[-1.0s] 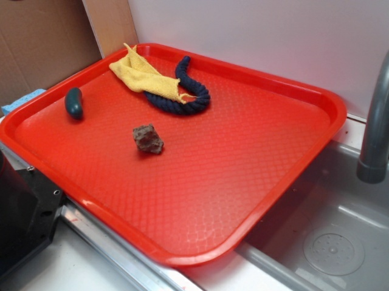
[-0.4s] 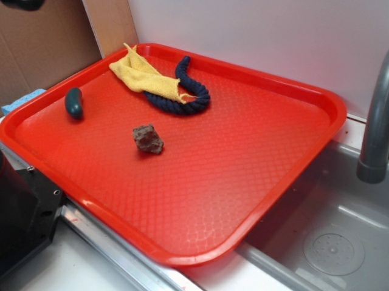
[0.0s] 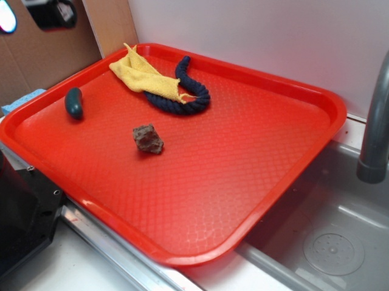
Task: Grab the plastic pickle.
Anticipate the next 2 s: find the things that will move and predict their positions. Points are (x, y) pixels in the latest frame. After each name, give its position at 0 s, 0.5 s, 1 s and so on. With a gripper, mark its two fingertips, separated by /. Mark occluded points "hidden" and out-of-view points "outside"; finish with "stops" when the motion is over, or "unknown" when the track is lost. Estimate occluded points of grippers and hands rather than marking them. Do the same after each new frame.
robot's right gripper: (11, 29)/(59, 25) (33, 66)/(80, 55) (49, 97)/(92, 89) (63, 112)/(102, 102) (69, 110)/(94, 104)

